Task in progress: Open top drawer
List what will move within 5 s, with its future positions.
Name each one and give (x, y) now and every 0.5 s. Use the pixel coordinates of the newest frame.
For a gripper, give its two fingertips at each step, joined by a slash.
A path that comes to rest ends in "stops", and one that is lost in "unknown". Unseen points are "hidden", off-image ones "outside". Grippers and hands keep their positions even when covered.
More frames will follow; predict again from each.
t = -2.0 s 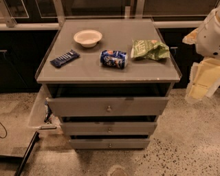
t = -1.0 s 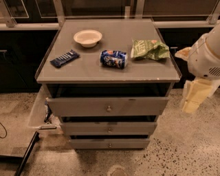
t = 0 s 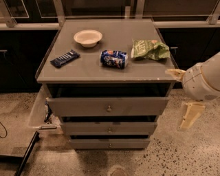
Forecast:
robot gripper with yellow fingers: (166, 71)/(183, 129) (158, 80)/(174, 132) (150, 88)/(164, 135) (144, 93)/(157, 137) (141, 92)/(153, 135) (138, 91)/(148, 133) (134, 90)/(143, 131) (133, 91)/(140, 128) (132, 92)/(137, 124) (132, 96)/(134, 115) (132, 98)/(135, 116)

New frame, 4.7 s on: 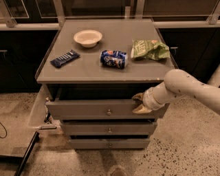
grey wooden drawer with knob: (108, 100) (108, 101) (108, 102) (108, 103) (108, 105) (108, 107) stops
robot gripper with yellow fingers: (132, 98)/(133, 112) (132, 98)/(135, 119) (133, 98)/(138, 126) (134, 100)/(140, 129) (136, 105)/(140, 123) (138, 109)/(140, 120) (138, 111)/(140, 119) (138, 112)/(140, 126) (139, 105)/(145, 138) (140, 100)/(149, 144) (139, 103)/(148, 146)

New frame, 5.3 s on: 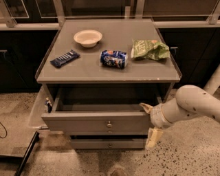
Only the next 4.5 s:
grey wooden drawer with knob: (108, 108) (108, 108) (108, 110) (108, 112) (108, 113) (108, 115) (107, 120) (107, 122) stops
robot gripper with yellow fingers: (140, 104)/(148, 148) (139, 107)/(142, 139) (139, 112)/(140, 133) (138, 116)/(139, 130) (139, 118)/(140, 131) (141, 122)/(142, 136) (145, 129)/(146, 147) (147, 132)/(147, 148) (147, 132)/(149, 151) (147, 133)/(150, 154)

